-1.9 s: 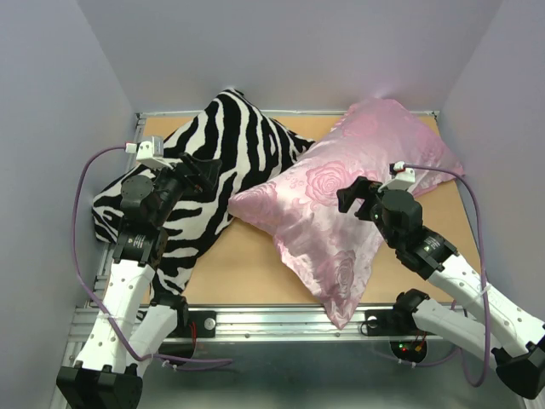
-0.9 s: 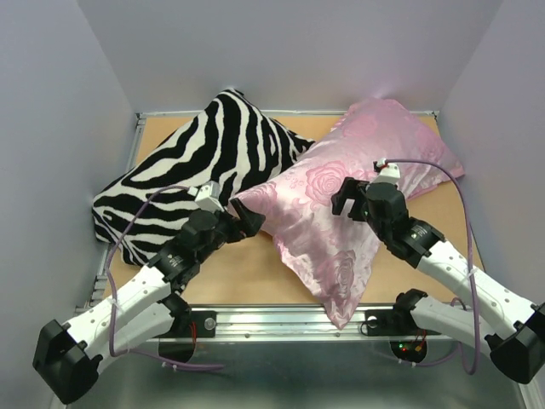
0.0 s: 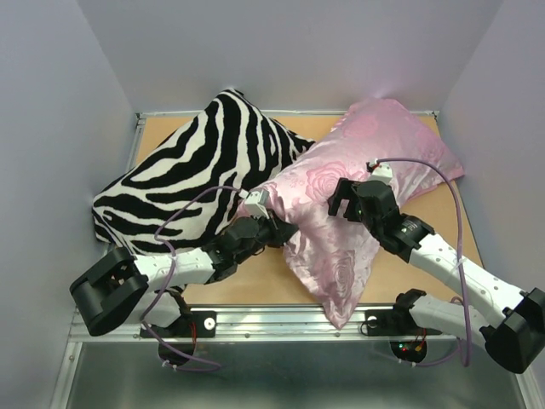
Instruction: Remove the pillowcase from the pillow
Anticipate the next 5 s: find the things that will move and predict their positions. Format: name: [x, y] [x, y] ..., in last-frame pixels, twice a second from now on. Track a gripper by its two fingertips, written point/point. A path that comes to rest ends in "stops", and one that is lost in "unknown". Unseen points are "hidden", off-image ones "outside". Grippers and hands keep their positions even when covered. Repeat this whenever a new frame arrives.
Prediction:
pink pillowcase: [349, 193] [333, 177] [304, 165] [300, 165] [300, 170] [300, 175] [300, 178] [301, 178] [300, 178] [319, 177] [330, 187]
robot's left gripper: [297, 226]/[297, 226] [273, 165]/[273, 165] [232, 133]/[232, 133] [233, 136]/[233, 136] [232, 142]/[232, 142] [230, 153]/[230, 153] [230, 157]/[230, 157] [231, 158]/[231, 158] [231, 158]/[231, 158] [229, 160]/[229, 160] [247, 198]/[250, 199]
robot's right gripper: [330, 199]/[357, 202] [333, 173]/[362, 176] [334, 202]/[362, 206] [322, 204]/[345, 208] [340, 191]/[340, 191] [348, 140]/[351, 140] [327, 209]/[348, 213] [324, 213]/[343, 218] [336, 206]/[336, 206] [361, 167]/[361, 167] [339, 113]/[339, 113]

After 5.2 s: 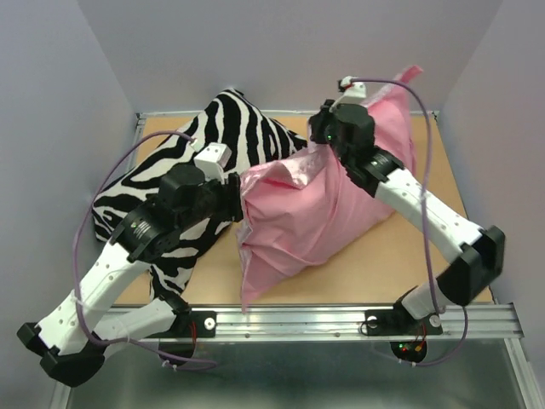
pink pillowcase: [326, 195] [309, 199] [308, 198] [311, 198] [313, 198] [279, 173] [257, 172] [250, 172] stops
robot's left gripper: [234, 197]/[252, 202] [229, 172]/[254, 174] [270, 191]/[299, 196] [274, 196]/[302, 200] [291, 182]/[291, 182] [252, 93]/[252, 93] [241, 120]/[241, 120] [261, 132]/[284, 137] [309, 164]/[332, 173] [327, 184]/[346, 193] [332, 205]/[339, 209]
robot's right gripper: [311, 117]/[311, 117] [307, 135]/[307, 135] [347, 107]/[371, 115] [358, 140]/[377, 148] [380, 139]/[380, 139] [368, 155]/[368, 155] [315, 201]/[315, 201] [312, 191]/[331, 194] [343, 201]/[364, 209] [353, 216]/[354, 216] [354, 223]/[354, 223]

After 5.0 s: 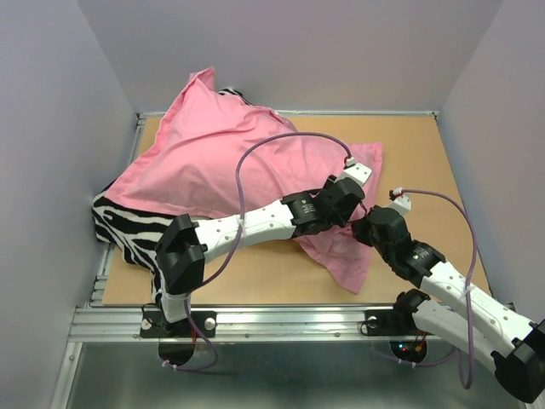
robot's left gripper: [331, 202]/[343, 210] [309, 192]/[309, 192] [286, 193]/[286, 193] [292, 196]/[292, 196] [305, 196]/[306, 197] [336, 198]/[355, 211] [331, 216]/[353, 232] [321, 209]/[344, 227] [334, 213]/[334, 213] [328, 178]/[328, 178] [325, 169]/[325, 169]
robot's right gripper: [354, 223]/[354, 223] [354, 228]/[354, 228] [339, 231]/[356, 237] [340, 242]/[345, 244] [342, 249]/[342, 249] [343, 245]/[343, 245] [344, 244]/[344, 244] [345, 244]/[345, 244] [346, 238]/[346, 238] [349, 228]/[349, 228] [350, 231]/[350, 231]

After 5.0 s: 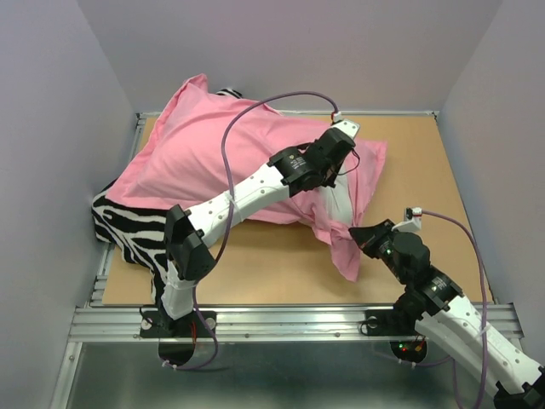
pink pillowcase: [248, 164] [246, 161] [244, 167] [243, 174] [241, 175] [241, 172] [242, 168] [233, 161] [228, 159] [226, 158] [233, 162]
white pillow: [253, 165] [253, 162] [251, 172] [247, 179] [247, 179] [252, 177] [253, 172] [251, 170] [249, 167] [249, 163] [255, 161]
robot's left gripper: [325, 171]/[325, 171] [319, 155]/[319, 155] [283, 190]/[283, 190] [280, 193]/[280, 193] [280, 191]/[280, 191] [268, 186]/[268, 186] [260, 186]/[260, 186] [256, 189]/[256, 189] [256, 185]/[256, 185] [262, 170]/[262, 170] [276, 137]/[276, 137]
robot's right gripper: [350, 231]/[350, 231] [350, 229]/[350, 229] [329, 225]/[342, 229] [325, 212]/[339, 212] [341, 196]/[344, 196] [369, 178]/[372, 179] [377, 169]/[379, 170] [361, 161]/[363, 162] [346, 156]/[348, 157] [334, 150]/[339, 155] [369, 149]/[383, 160]

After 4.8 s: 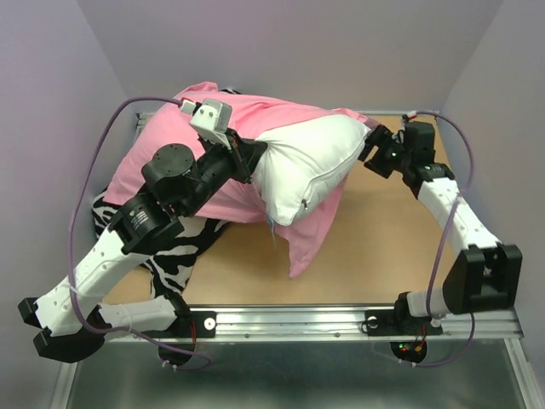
pink pillowcase: [234, 162] [232, 163] [231, 164] [236, 167] [241, 170] [253, 164] [266, 157] [288, 155] [324, 164] [380, 189] [379, 189]
white pillow: [255, 159] [255, 163] [256, 166] [259, 170] [262, 174] [278, 162] [294, 149] [314, 134] [341, 122] [378, 135] [367, 143]
robot's left gripper: [265, 142]/[265, 142] [283, 143]/[283, 143] [305, 155]/[305, 155] [321, 170]/[321, 170] [328, 181]/[338, 184] [250, 118]/[280, 115] [263, 115]/[290, 118] [268, 107]/[268, 107] [257, 113]/[257, 113] [324, 166]/[324, 166] [287, 150]/[308, 150]
robot's right gripper: [348, 152]/[361, 163] [370, 152]/[384, 164] [355, 178]/[362, 194] [354, 173]/[354, 190] [354, 178]/[354, 178] [366, 129]/[366, 129] [365, 115]/[365, 115] [374, 90]/[374, 90] [412, 59]/[412, 59] [411, 47]/[411, 47] [365, 60]/[365, 60]

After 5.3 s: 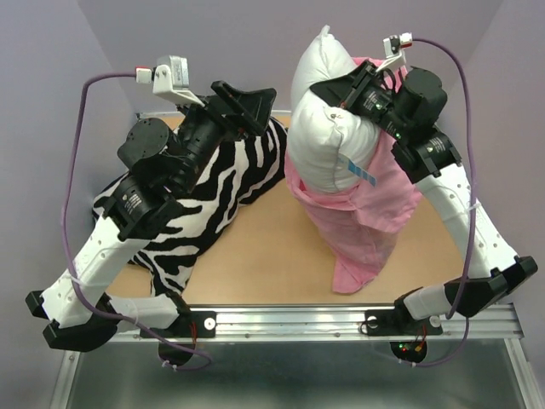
pink pillowcase: [362, 189] [351, 191] [356, 186] [362, 180] [364, 179] [369, 187] [365, 185] [369, 187] [370, 191] [353, 193] [338, 182]
white pillow: [341, 147] [327, 151] [324, 156] [324, 159] [325, 159] [324, 176] [319, 182] [319, 186] [315, 180] [308, 158] [304, 145]
robot's left gripper: [244, 94]/[277, 91] [274, 121]/[306, 128] [273, 126]/[304, 136] [265, 153]/[294, 161] [280, 154]/[295, 159] [275, 167]/[275, 167] [263, 193]/[263, 193] [259, 197]/[259, 197] [252, 200]/[253, 200] [239, 131]/[240, 131] [239, 99]/[240, 99]
robot's right gripper: [315, 83]/[315, 83] [287, 95]/[287, 95] [271, 108]/[271, 108] [267, 121]/[267, 121] [266, 124]/[266, 124] [258, 116]/[277, 117] [268, 128]/[294, 124] [296, 137]/[302, 137] [364, 131]/[367, 132] [364, 126]/[370, 128] [322, 129]/[344, 131]

